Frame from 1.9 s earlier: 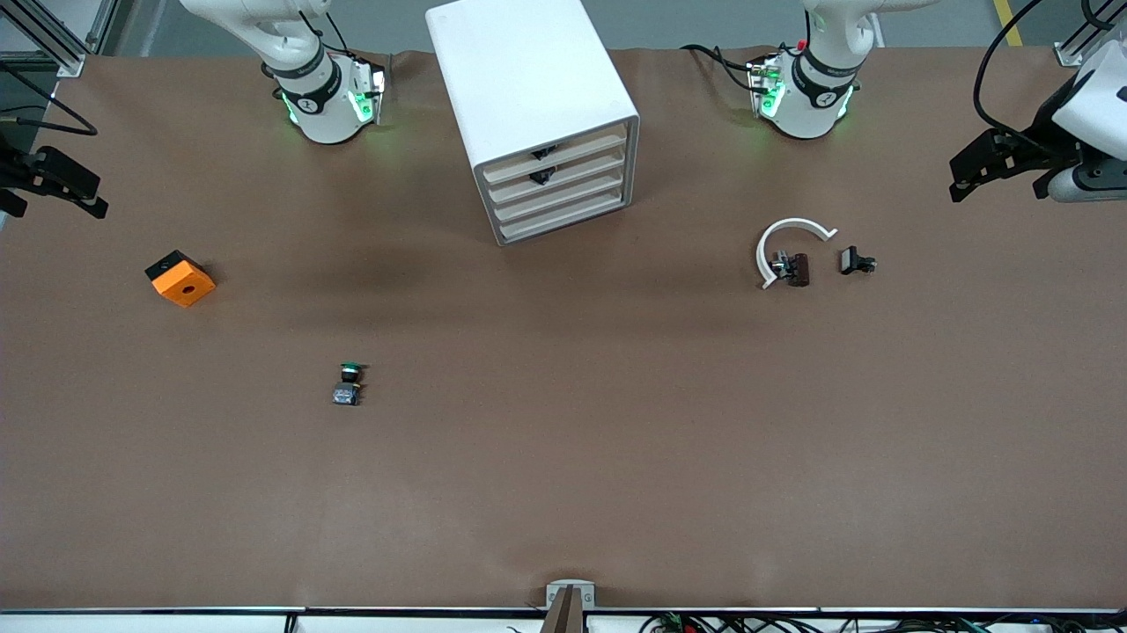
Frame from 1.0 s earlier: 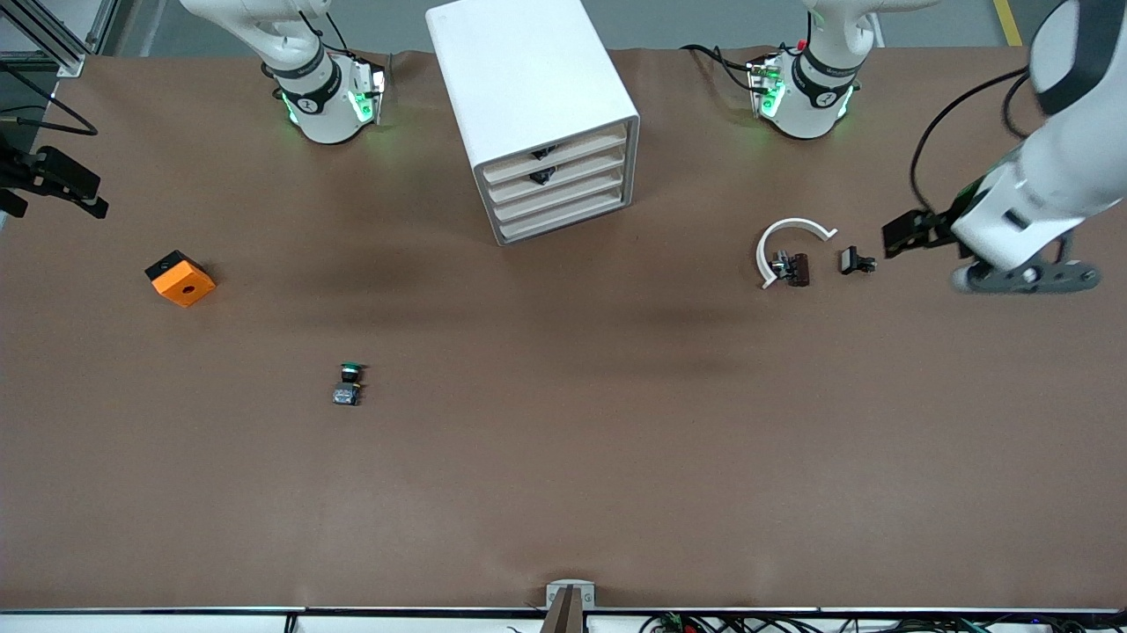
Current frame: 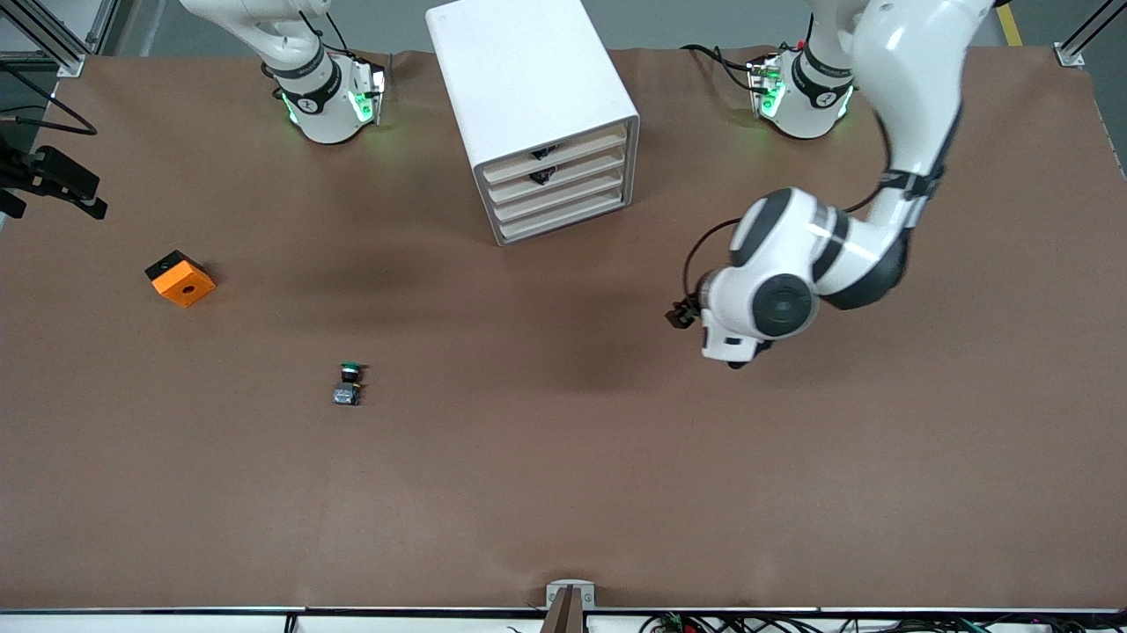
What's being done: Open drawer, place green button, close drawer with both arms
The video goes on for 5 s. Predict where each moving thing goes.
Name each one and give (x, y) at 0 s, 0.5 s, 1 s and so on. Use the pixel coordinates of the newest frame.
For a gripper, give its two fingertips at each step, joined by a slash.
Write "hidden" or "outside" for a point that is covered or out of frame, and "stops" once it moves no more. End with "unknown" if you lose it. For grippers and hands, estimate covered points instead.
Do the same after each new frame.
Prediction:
white drawer: (544, 151) (544, 151) (544, 151) (544, 151) (544, 151) (544, 151) (544, 151) (547, 161) (558, 191) (565, 211) (570, 225)
robot's left gripper: (680, 306)/(720, 274) (624, 285)/(641, 242) (608, 270)/(621, 226) (593, 249)/(602, 207) (588, 237)/(588, 201) (577, 211)/(573, 188) (572, 199)/(570, 191) (572, 202)/(571, 197) (584, 242)/(583, 237) (597, 287)/(596, 282) (602, 337)/(594, 309)
robot's right gripper: (25, 211)/(100, 212) (47, 231)/(120, 231) (60, 243)/(133, 241) (54, 241)/(127, 241) (68, 253)/(139, 252) (163, 326)/(225, 326) (267, 359)/(318, 365) (311, 378)/(357, 386) (312, 382)/(357, 390) (317, 390)/(361, 398) (334, 393)/(354, 397)

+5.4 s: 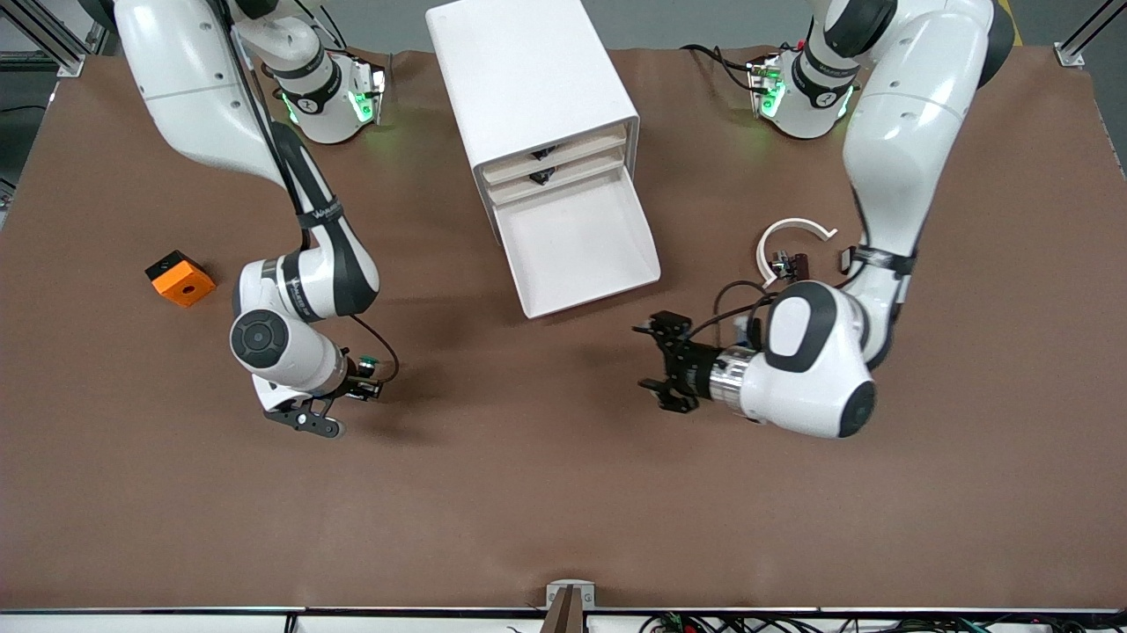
green button: (363, 378) (458, 329) (552, 281) (575, 273) stops
robot's left gripper: (640, 379)/(634, 329) (753, 417)/(757, 361) (806, 405)/(842, 358) (865, 364)/(920, 334) (908, 319)/(975, 302) (922, 283)/(994, 272) (922, 267)/(997, 259) (896, 250)/(968, 248) (834, 286)/(898, 287) (710, 321)/(762, 315) (634, 339)/(680, 326)
robot's right gripper: (349, 387)/(368, 393) (429, 331)/(449, 343) (536, 283)/(555, 295) (559, 278)/(576, 289) (560, 277)/(576, 288) (553, 275)/(582, 295) (490, 298)/(537, 321) (323, 337)/(380, 347) (149, 342)/(215, 341) (67, 323)/(137, 316) (31, 321)/(105, 317)

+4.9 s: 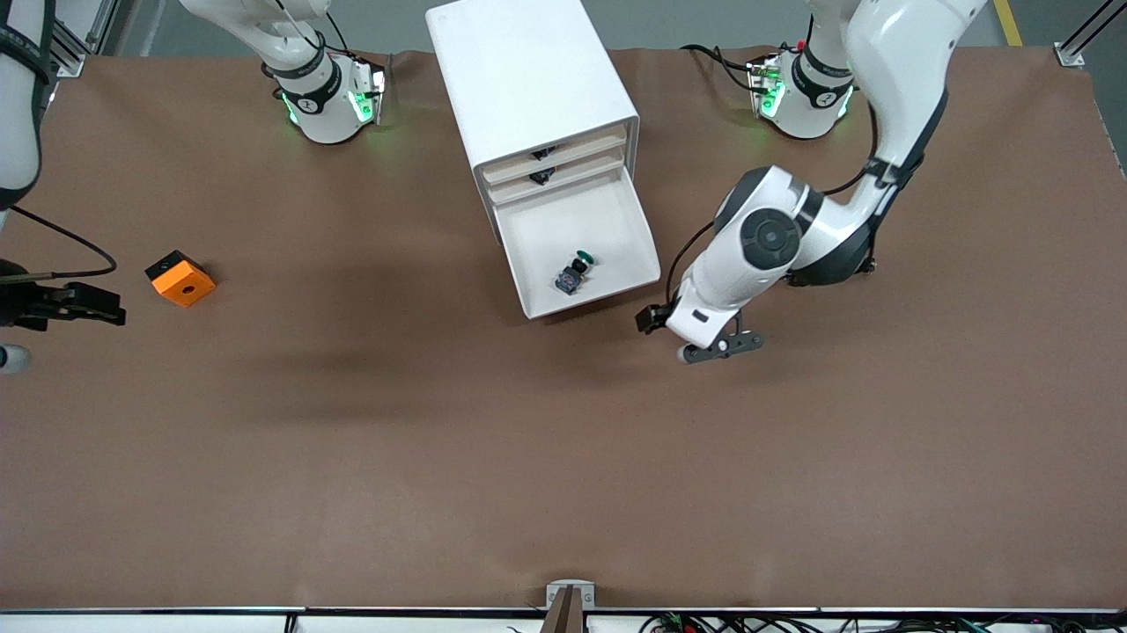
green button: (574, 273) (574, 273) (573, 268) (558, 230) hidden (542, 190) stops
white drawer: (574, 236) (574, 236) (573, 231) (559, 193) (546, 155) stops
robot's left gripper: (646, 330)/(692, 320) (604, 343)/(647, 327) (579, 311)/(621, 295) (554, 276)/(596, 259) (533, 229)/(574, 213) (528, 229)/(569, 212) (588, 314)/(630, 288) (688, 347)/(737, 321) (811, 340)/(872, 319) (916, 276)/(993, 264) (952, 224)/(1028, 213)
robot's right gripper: (44, 323)/(117, 318) (24, 296)/(100, 291) outside/(78, 227) (36, 209)/(111, 202) (37, 194)/(113, 188) (41, 190)/(116, 184) (37, 183)/(112, 179) (37, 178)/(110, 179) (46, 177)/(123, 177) (31, 176)/(108, 179) (14, 178)/(92, 179)

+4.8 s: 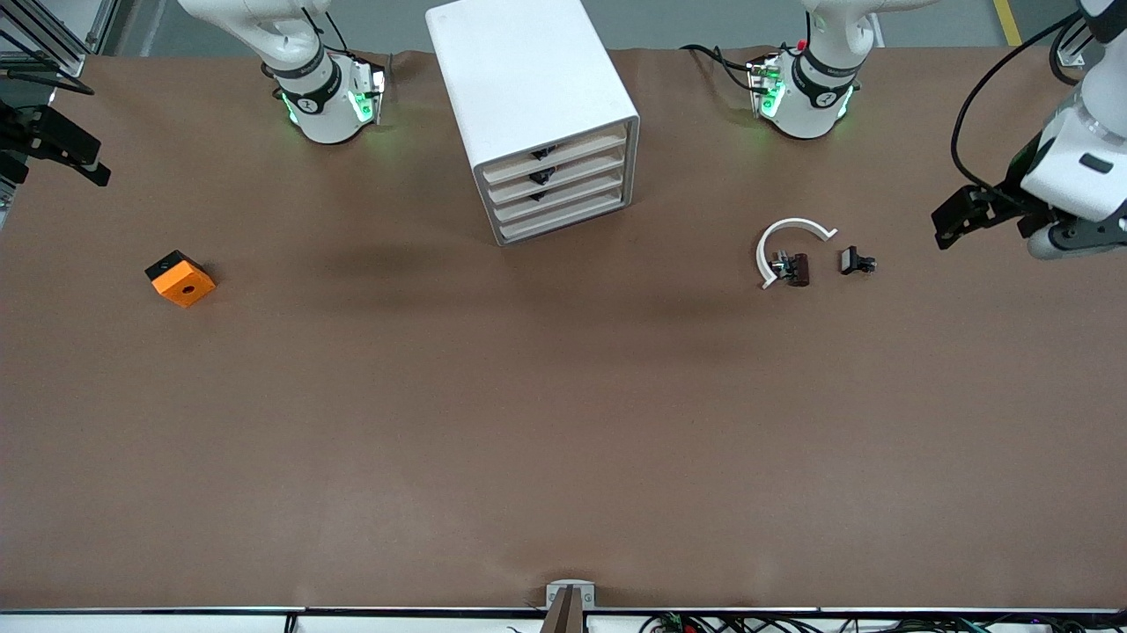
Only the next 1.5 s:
robot's left gripper: (942, 244)/(1017, 233) (966, 207)/(1042, 198) (942, 203)/(1019, 198) (932, 200)/(1008, 195)

